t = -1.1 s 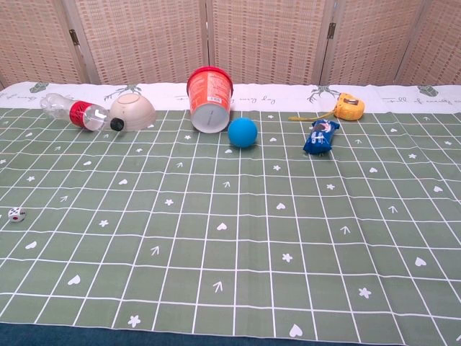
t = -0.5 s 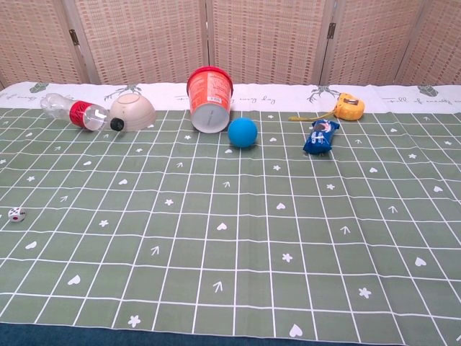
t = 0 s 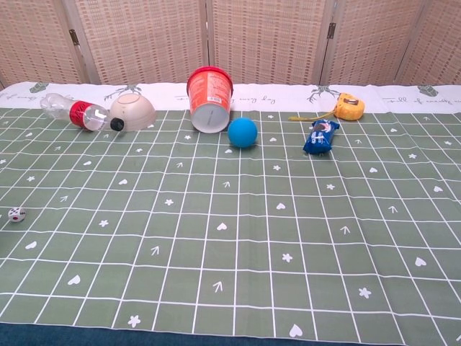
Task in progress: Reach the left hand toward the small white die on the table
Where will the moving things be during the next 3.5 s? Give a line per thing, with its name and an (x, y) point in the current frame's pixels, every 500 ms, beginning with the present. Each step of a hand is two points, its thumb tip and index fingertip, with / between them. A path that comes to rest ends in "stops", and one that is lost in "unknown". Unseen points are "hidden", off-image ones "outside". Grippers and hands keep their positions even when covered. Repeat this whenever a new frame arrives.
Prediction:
small white die: (17, 215) (17, 215) (17, 215) (17, 215) (17, 215) (27, 204) (77, 183) (110, 176)
black robot hand: outside (22, 210)/(41, 181) (18, 219)/(34, 195) (17, 222)/(28, 203) (18, 219)/(24, 207) (27, 208)/(31, 198) (44, 147)/(45, 99) (20, 124)/(22, 49)

